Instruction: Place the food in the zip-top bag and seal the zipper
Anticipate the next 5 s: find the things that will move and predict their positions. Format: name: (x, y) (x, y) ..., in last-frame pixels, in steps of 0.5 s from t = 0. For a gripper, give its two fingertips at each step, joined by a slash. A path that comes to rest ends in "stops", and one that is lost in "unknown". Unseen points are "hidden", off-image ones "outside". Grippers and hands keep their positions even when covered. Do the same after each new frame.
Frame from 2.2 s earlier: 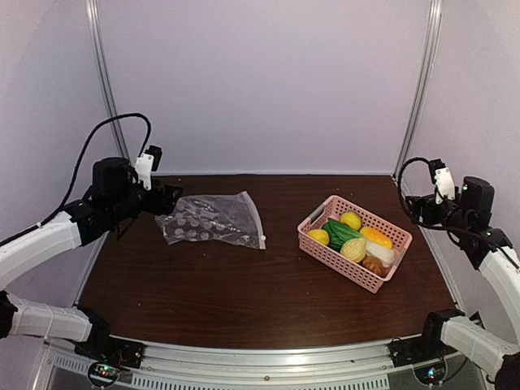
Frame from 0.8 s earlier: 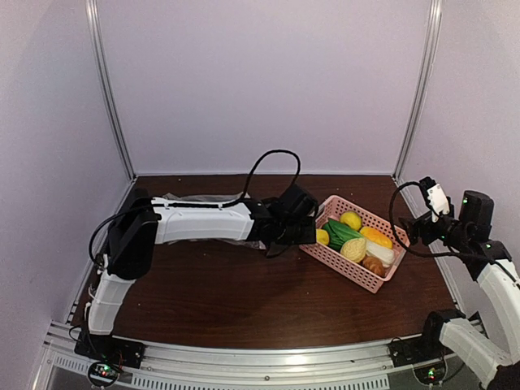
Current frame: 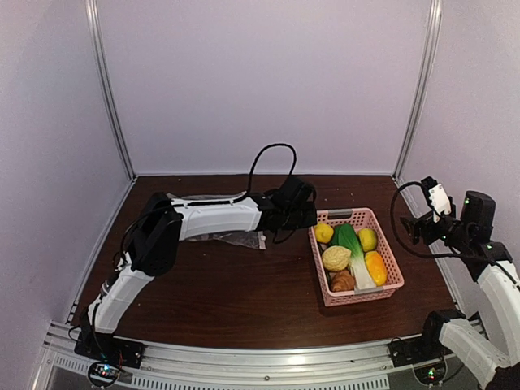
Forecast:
clear zip-top bag: (213, 219) (213, 219) (213, 219) (213, 219) (213, 219) (220, 215) (244, 222) (233, 253) (232, 252) (233, 250) (234, 247)
left gripper: (316, 214)/(314, 221) (325, 210)/(323, 216) (327, 189)/(325, 200) (254, 198)/(248, 211) (207, 205)/(203, 218) (196, 214)/(195, 219) (212, 219)/(211, 222) (192, 229)/(190, 233) (219, 285)/(216, 293) (225, 293)/(223, 300) (226, 288)/(225, 293)
right gripper: (401, 219)/(409, 237) (401, 219)/(409, 237) (398, 224)/(408, 242) (394, 228)/(404, 244) (391, 232)/(402, 247) (388, 233)/(400, 248) stops

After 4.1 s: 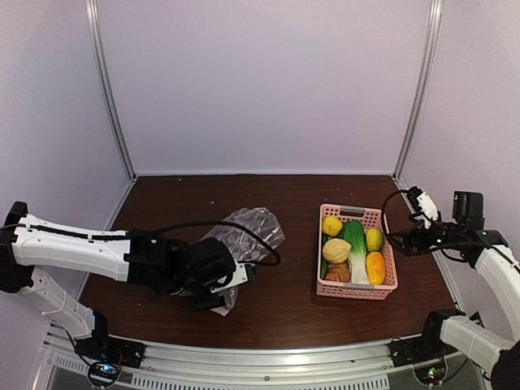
clear zip-top bag: (232, 252) (233, 249) (234, 247) (257, 230) (266, 196) (272, 197) (298, 197) (284, 215) (279, 219) (272, 210) (282, 223)
left gripper: (224, 297)/(221, 305) (225, 292)/(223, 298) (226, 287)/(225, 291) (244, 249)/(243, 252) (244, 190)/(243, 193) (258, 200)/(257, 204) (295, 202)/(295, 205) (298, 200)/(298, 203) (290, 211)/(290, 214) (277, 207)/(276, 210) (287, 223)/(286, 225)
right gripper: (385, 235)/(398, 249) (385, 235)/(398, 249) (385, 235)/(398, 249) (370, 216)/(384, 229) (344, 186)/(359, 197) (317, 185)/(327, 192) (297, 200)/(297, 207) (307, 187)/(309, 191) (318, 188)/(321, 192) (350, 193)/(361, 202) (365, 227)/(368, 234)

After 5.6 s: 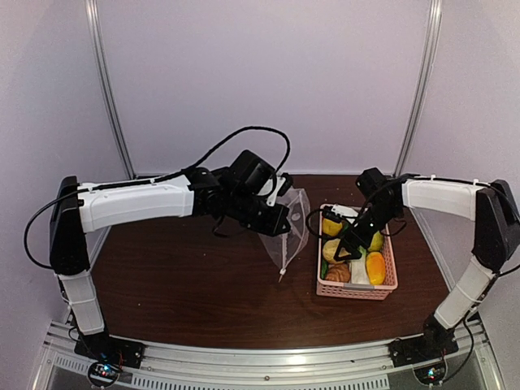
clear zip-top bag: (284, 227) (284, 227) (287, 222) (294, 217) (288, 221) (281, 219) (279, 216) (265, 208) (261, 209) stops
pale yellow cabbage: (336, 251) (338, 241) (338, 220) (309, 225) (306, 208) (301, 209) (276, 234) (248, 228) (242, 226) stops
left gripper: (289, 227)/(288, 229) (288, 228)/(287, 231) (294, 221)/(293, 223) (297, 212)/(296, 215) (294, 215)/(293, 217) (300, 211)/(299, 214) (302, 204)/(301, 206) (287, 194)/(287, 196) (283, 199)/(282, 201) (282, 203)/(281, 206) (282, 204)/(281, 207)
right gripper: (340, 242)/(336, 259) (342, 230)/(337, 247) (346, 205)/(341, 230) (317, 209)/(313, 233) (315, 197)/(308, 216) (313, 193)/(307, 208) (303, 191)/(307, 197) (350, 203)/(355, 209) (347, 217)/(347, 227) (331, 213)/(329, 227) (330, 211)/(327, 225)

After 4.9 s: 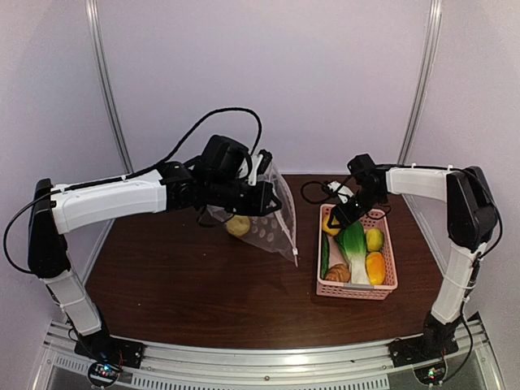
clear zip-top bag: (258, 211) (262, 214) (266, 216) (266, 215) (267, 216) (271, 218) (268, 212) (267, 211) (264, 212) stops
pale yellow cabbage: (238, 224) (239, 224) (241, 224) (241, 224) (241, 224) (243, 233) (243, 237) (242, 236) (240, 236) stops
yellow lemon: (331, 225) (317, 215) (302, 210) (301, 206) (301, 199) (298, 205) (262, 236) (259, 236) (257, 236) stops
yellow-green round fruit: (374, 240) (374, 240) (374, 240) (374, 240) (374, 240) (374, 240) (374, 240) (374, 240) (374, 240) (374, 239) (374, 203)
left gripper: (281, 204)/(280, 206) (286, 206)/(285, 208) (289, 206)/(288, 209) (289, 205)/(288, 207) (289, 206)/(288, 209) (295, 204)/(295, 207) (293, 199)/(292, 202) (290, 196)/(289, 198) (289, 200)/(288, 202) stops
right gripper: (331, 213)/(329, 227) (326, 204)/(322, 218) (317, 198)/(312, 213) (315, 195)/(309, 208) (312, 189)/(306, 200) (307, 193)/(300, 203) (326, 172)/(331, 178) (359, 213)/(362, 222) (371, 224)/(372, 237) (370, 228)/(373, 239) (378, 195)/(374, 207)

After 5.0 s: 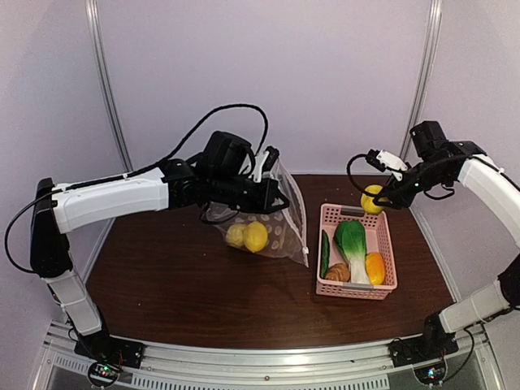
yellow-green round fruit: (374, 199) (327, 191) (302, 200) (304, 200) (301, 200) (293, 213) (283, 232) (277, 242) (275, 240) (273, 240) (270, 240)
right gripper: (379, 191)/(375, 203) (340, 178)/(335, 194) (318, 188)/(311, 201) (317, 189)/(310, 200) (311, 191)/(304, 201) (305, 201)/(302, 214) (336, 197)/(343, 206) (358, 220)/(362, 231) (354, 253)/(351, 268) (343, 264)/(342, 279) (346, 253)/(343, 269)

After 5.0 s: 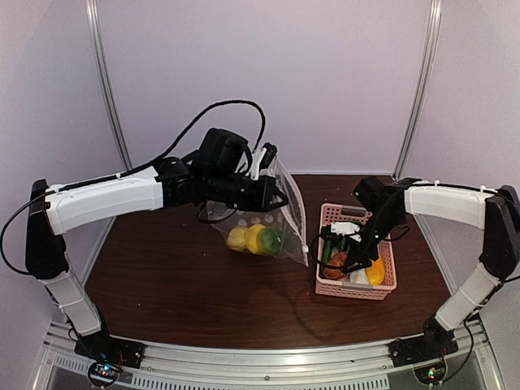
clear zip-top bag: (262, 213) (263, 214) (266, 216) (266, 215) (267, 214) (269, 213) (271, 212) stops
yellow lemon: (258, 239) (256, 239) (256, 239) (256, 237) (257, 237) (260, 238) (262, 239) (266, 238) stops
yellow-green round fruit: (270, 240) (269, 240) (270, 240) (270, 238) (271, 237) (274, 238) (277, 238) (281, 236) stops
brown croissant: (336, 266) (343, 224) (303, 199) (305, 194) (307, 195) (309, 199) (311, 204) (312, 202) (313, 202) (312, 206) (313, 207)
left gripper: (288, 201)/(287, 203) (289, 202)/(288, 205) (290, 204)/(289, 206) (291, 202)/(290, 204) (293, 200)/(292, 202) (296, 198)/(295, 201) (298, 197)/(298, 199) stops
right gripper: (345, 255)/(343, 271) (355, 212)/(351, 232) (317, 191)/(310, 207) (317, 187)/(310, 201) (318, 183)/(314, 196) (320, 180)/(320, 190) (321, 176)/(326, 184) (319, 191)/(324, 197) (315, 201)/(319, 206) (306, 203)/(310, 208) (309, 201)/(313, 205)

